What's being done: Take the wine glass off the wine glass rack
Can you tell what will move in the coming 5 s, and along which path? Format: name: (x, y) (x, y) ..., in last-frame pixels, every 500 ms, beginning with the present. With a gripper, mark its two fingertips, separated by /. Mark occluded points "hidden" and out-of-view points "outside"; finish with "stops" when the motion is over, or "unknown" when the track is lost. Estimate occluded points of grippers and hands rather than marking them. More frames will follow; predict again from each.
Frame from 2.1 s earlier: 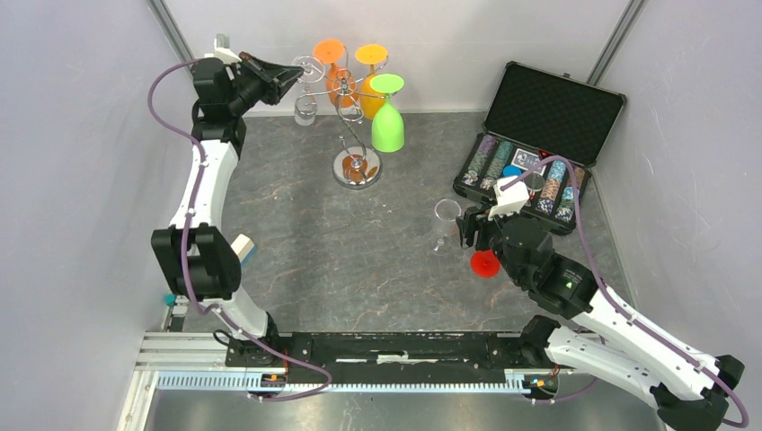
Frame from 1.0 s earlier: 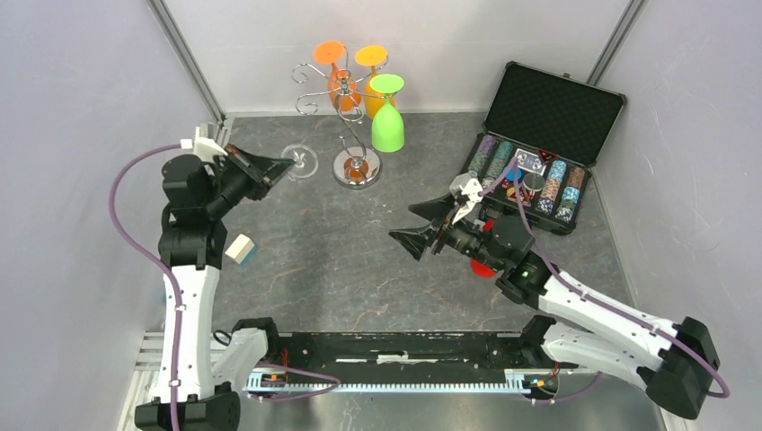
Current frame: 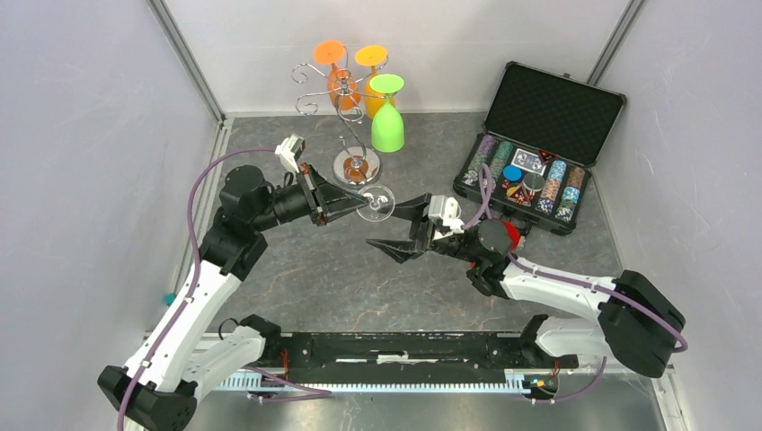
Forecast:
clear champagne flute: (376, 214) (391, 205) (406, 197) (421, 194) (419, 192) (414, 188) (411, 188) (408, 184) (401, 183) (380, 172) (358, 178)
robot's left gripper: (368, 200)/(368, 200) (369, 200)/(369, 200) (361, 203)/(367, 190) (370, 210)/(374, 197) (378, 202)/(373, 191) (380, 198)/(377, 192) (379, 196)/(378, 195) (376, 193)/(376, 193) (374, 190)/(374, 190) (361, 181)/(361, 181) (345, 186)/(345, 186)
robot's right gripper: (367, 239)/(374, 210) (364, 213)/(365, 209) (394, 192)/(394, 192) (452, 166)/(452, 166) (449, 164)/(449, 164) (440, 162)/(440, 162) (441, 161)/(441, 161) (441, 159)/(441, 159) (429, 167)/(428, 165) (422, 179)/(418, 170) (415, 207)/(419, 197)

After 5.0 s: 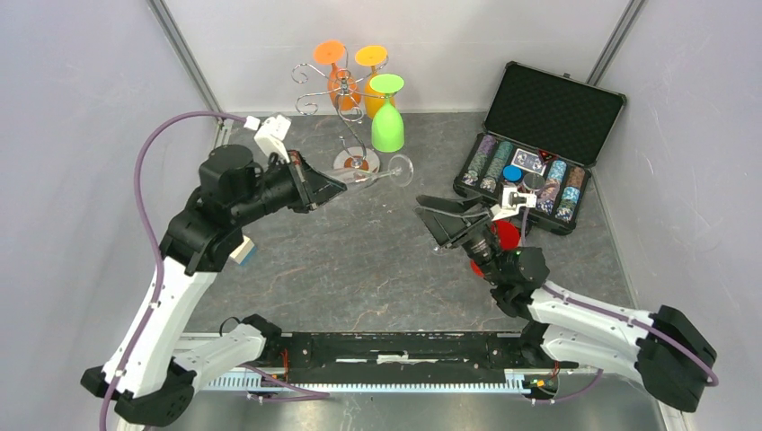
clear champagne flute: (357, 176) (371, 204) (388, 218) (397, 226) (406, 233) stops
robot's left gripper: (345, 185)/(345, 185) (356, 210)/(356, 210) (395, 220)/(395, 220) (416, 231)/(416, 231) (412, 221)/(423, 229) (392, 185)/(424, 207) (308, 167)/(349, 173) (290, 190)/(329, 190) (282, 194)/(320, 192) stops
robot's right gripper: (415, 206)/(418, 196) (435, 209)/(454, 202) (469, 209)/(498, 211) (486, 215)/(516, 220) (488, 215)/(518, 221) (472, 213)/(504, 214) (416, 161)/(451, 154) (401, 98)/(422, 108) (395, 71)/(408, 85) (400, 74)/(404, 81) (397, 74)/(401, 80)

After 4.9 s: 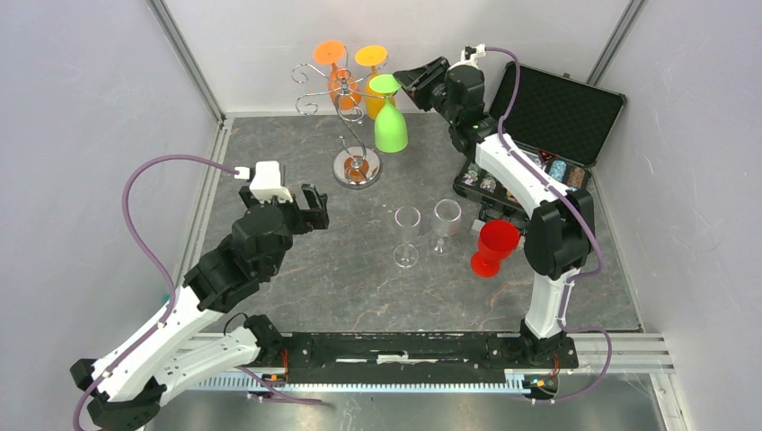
green wine glass: (388, 117) (391, 105) (394, 103) (382, 105) (384, 99) (420, 97) (443, 108) (430, 130) (426, 147) (420, 152) (418, 152)
robot's left gripper: (286, 196)/(323, 194) (285, 197)/(323, 194) (285, 197)/(323, 194) (285, 197)/(323, 194) (285, 197)/(323, 194) (292, 197)/(329, 195) (335, 187)/(364, 183) (403, 160)/(406, 145) (405, 153)/(399, 141) (397, 148)/(397, 147) (396, 148)/(396, 148)
robot's right gripper: (398, 74)/(402, 80) (397, 74)/(397, 74) (403, 71)/(403, 71) (386, 73)/(386, 73) (394, 65)/(394, 65) (430, 72)/(430, 72) (475, 78)/(475, 78) (466, 105)/(466, 105) (466, 121)/(466, 121) (472, 127)/(472, 127) (473, 127)/(473, 127)

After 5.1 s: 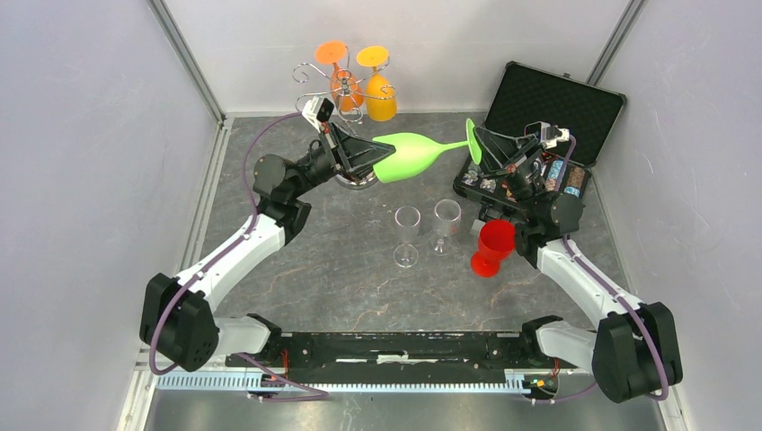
green wine glass: (418, 152) (409, 157) (377, 163) (340, 187) (349, 217) (356, 236) stops
robot's left gripper: (396, 149)/(396, 149) (392, 153)/(392, 153) (363, 152)/(363, 152) (336, 186)/(336, 186) (363, 222)/(363, 222) (370, 235)/(370, 235) (370, 235)/(376, 238) (362, 204)/(386, 214) (313, 101)/(349, 97) (327, 52)/(344, 37) (289, 47)/(303, 30)
robot's right gripper: (473, 127)/(473, 127) (478, 127)/(461, 133) (476, 139)/(477, 145) (488, 148)/(513, 148) (490, 163)/(519, 163) (489, 170)/(519, 171) (490, 172)/(519, 174) (492, 172)/(520, 173) (493, 176)/(522, 178) (492, 180)/(520, 183) (489, 185)/(516, 189)

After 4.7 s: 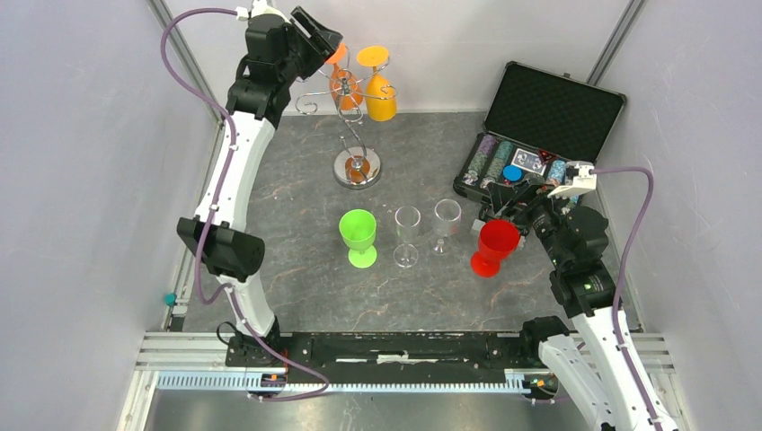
robot's left gripper: (321, 52)/(338, 35) (286, 53)/(300, 36) (309, 57)/(317, 45) (317, 52)/(318, 44) (294, 43)/(299, 32) (301, 43)/(306, 28) (325, 67)/(328, 58) (324, 68)/(326, 53) (329, 67)/(330, 52) (330, 60)/(330, 51) (333, 50)/(333, 50)
robot's right gripper: (492, 182)/(519, 185) (488, 187)/(515, 191) (485, 190)/(510, 193) (484, 190)/(509, 194) (484, 191)/(509, 195) (484, 194)/(508, 199) (486, 195)/(511, 199) (488, 197)/(513, 201) stops

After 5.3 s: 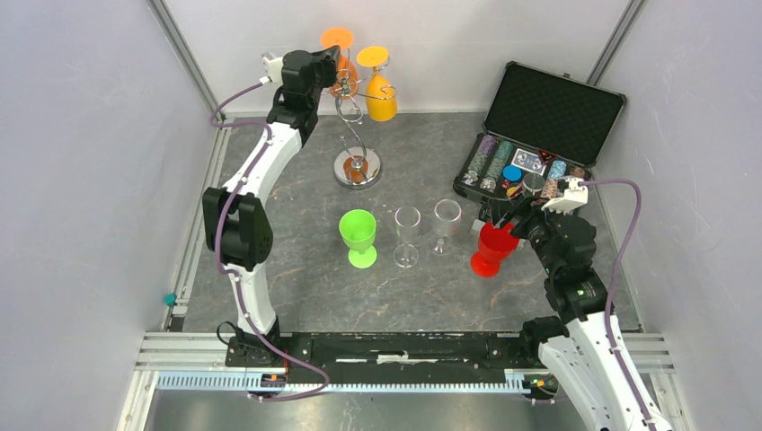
dark orange wine glass: (341, 64) (346, 62) (346, 65) (329, 67) (298, 65) (268, 63) (261, 105) (294, 154) (316, 131) (318, 121) (316, 118)
robot's left gripper: (335, 47)/(335, 47) (337, 40)/(337, 40) (341, 49)/(341, 49) (325, 48)/(325, 48) (304, 47)/(304, 47) (261, 45)/(261, 45) (257, 103)/(257, 103) (295, 163)/(295, 163) (290, 130)/(290, 130) (280, 128)/(280, 128) (277, 126)/(277, 126)
robot's right gripper: (492, 199)/(518, 204) (492, 199)/(518, 204) (492, 198)/(518, 204) (492, 198)/(517, 204) (492, 198)/(517, 204) (486, 196)/(514, 200) (467, 196)/(488, 191) (428, 201)/(442, 190) (389, 179)/(393, 167) (368, 148)/(363, 134) (369, 143)/(370, 130)

